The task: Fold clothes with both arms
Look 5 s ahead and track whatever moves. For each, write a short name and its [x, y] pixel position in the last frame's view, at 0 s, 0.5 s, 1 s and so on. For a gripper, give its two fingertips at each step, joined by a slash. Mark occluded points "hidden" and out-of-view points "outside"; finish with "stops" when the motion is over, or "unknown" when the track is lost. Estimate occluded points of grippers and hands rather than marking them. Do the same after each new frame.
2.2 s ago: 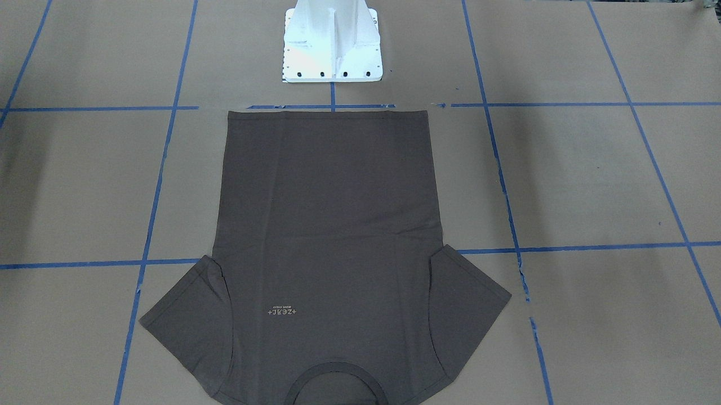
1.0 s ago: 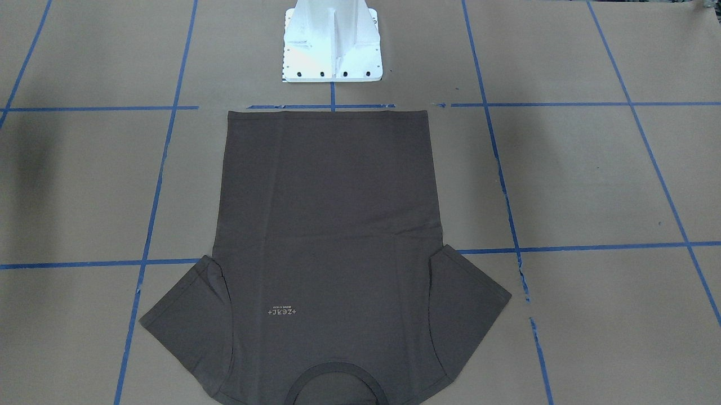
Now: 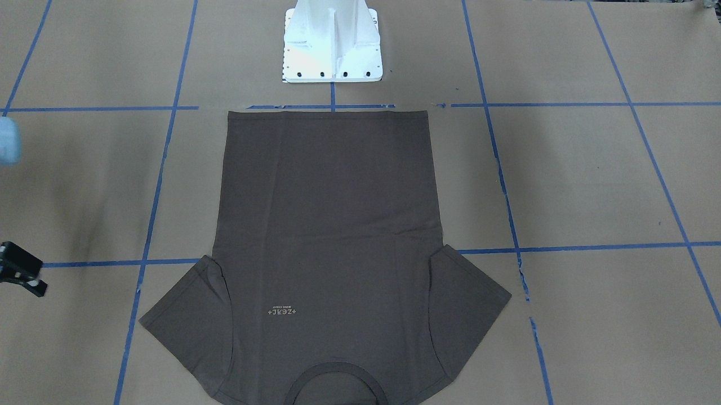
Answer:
robot's right gripper: [37, 290]/outside [124, 314]/[81, 321] [153, 317]/[120, 321] [163, 318]/[133, 321] [166, 325]/[135, 328] [167, 325]/[136, 327] [165, 324]/[135, 327] [161, 326]/[150, 327] [182, 327]/[181, 327] [246, 312]/[245, 312] [276, 305]/[256, 304]

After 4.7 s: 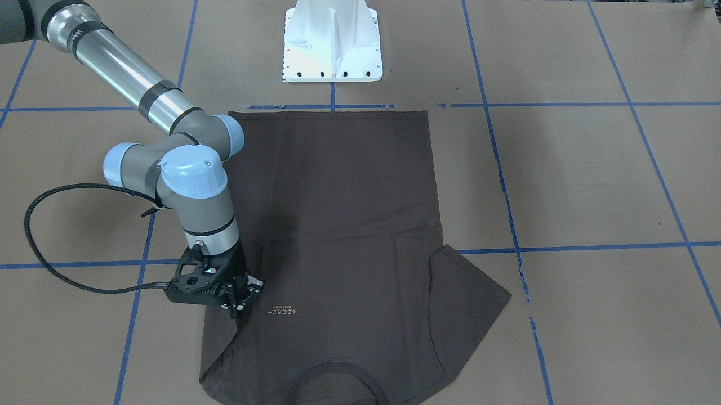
robot's left gripper: outside outside outside/[674, 206] [610, 256]/[572, 245] [539, 277]/[513, 273] [515, 287]/[493, 285] [512, 293]/[492, 292] [516, 296]/[497, 295] stops
robot's right gripper: [258, 308]/[257, 308] [279, 306]/[249, 304] [228, 317]/[177, 320] [141, 317]/[85, 327] [126, 315]/[70, 325] stops

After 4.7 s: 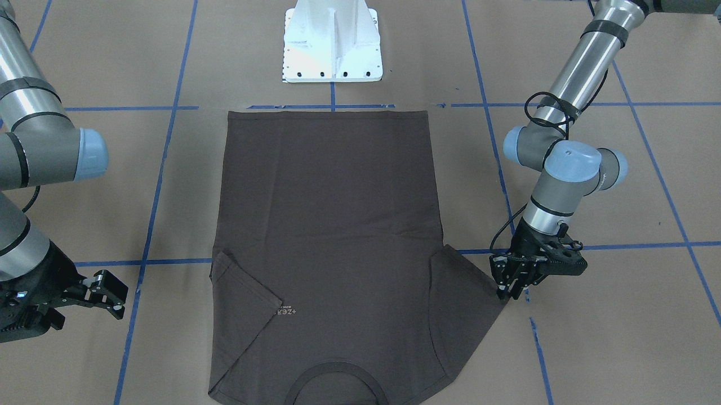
robot's left gripper: [512, 297]/[499, 297] [512, 297]/[499, 297] [506, 297]/[501, 297] [494, 299]/[493, 299] [457, 299]/[456, 299] [422, 296]/[422, 296] [420, 299]/[404, 300] [439, 247]/[397, 240] [417, 172]/[380, 162] [423, 125]/[392, 119] [420, 114]/[399, 112]
robot's right gripper: [121, 314]/[65, 324] [120, 314]/[65, 324] [120, 314]/[64, 324] [120, 314]/[64, 324] [120, 314]/[65, 324] [122, 314]/[67, 323] [125, 313]/[70, 323] [187, 267]/[139, 273] [241, 163]/[201, 169] [245, 121]/[210, 124] [245, 117]/[210, 121]

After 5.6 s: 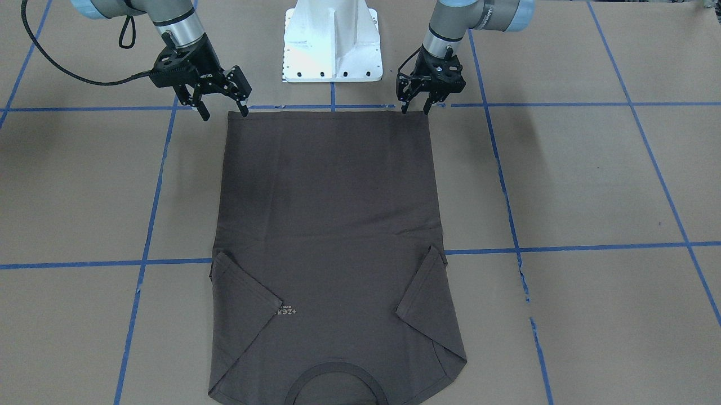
robot's right gripper: [245, 116]/[210, 120] [245, 116]/[209, 120] [245, 116]/[210, 120] [245, 116]/[209, 120] [245, 116]/[209, 120] [241, 118]/[208, 121] [221, 127]/[208, 127] [226, 123]/[213, 123] [233, 118]/[219, 119] [237, 112]/[224, 113] [238, 111]/[224, 112]

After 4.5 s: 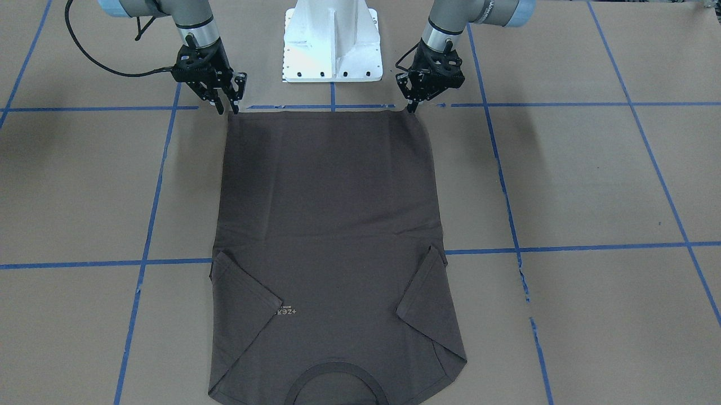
dark brown T-shirt: [331, 266] [331, 266] [331, 263] [330, 235] [329, 206] [330, 200] [333, 209] [335, 217] [336, 225] [338, 233] [339, 240]
robot's left gripper: [410, 112]/[410, 111] [411, 112]/[411, 112] [411, 111]/[411, 111] [411, 109]/[410, 109] [412, 69]/[412, 69] [422, 18]/[422, 18] [444, 80]/[443, 80] [465, 151]/[465, 151] [461, 218]/[461, 218] [455, 268]/[455, 268] [457, 275]/[456, 275]
robot's right gripper: [237, 112]/[224, 113] [238, 111]/[224, 112] [235, 112]/[228, 112] [233, 111]/[233, 111] [224, 62]/[224, 62] [221, 24]/[221, 24] [205, 57]/[205, 57] [195, 139]/[195, 139] [213, 221]/[213, 221] [220, 259]/[220, 259] [219, 264]/[219, 264]

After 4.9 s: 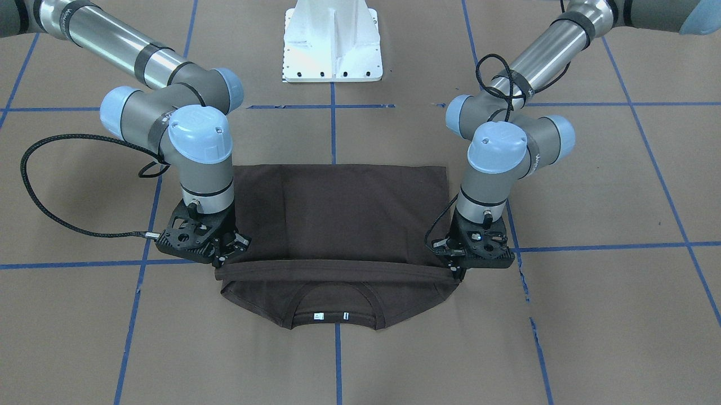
dark brown T-shirt: [339, 240] [340, 240] [340, 240] [340, 240] [343, 242] [357, 252] [383, 270] [403, 284] [414, 290] [420, 292] [420, 292]
robot's left gripper: [457, 276]/[457, 276] [468, 242]/[439, 238] [463, 185]/[427, 176] [445, 173]/[423, 169] [436, 173]/[435, 173] [475, 203]/[475, 202] [511, 268]/[511, 268] [538, 336]/[538, 336] [555, 330]/[534, 326] [563, 298]/[516, 284] [562, 296]/[515, 282]
robot's right gripper: [219, 264]/[219, 264] [233, 266]/[203, 263] [237, 260]/[190, 256] [235, 260]/[189, 255] [236, 260]/[189, 255] [236, 259]/[190, 255] [237, 258]/[190, 254] [237, 258]/[190, 254] [259, 252]/[215, 247] [316, 251]/[288, 246] [330, 258]/[306, 254]

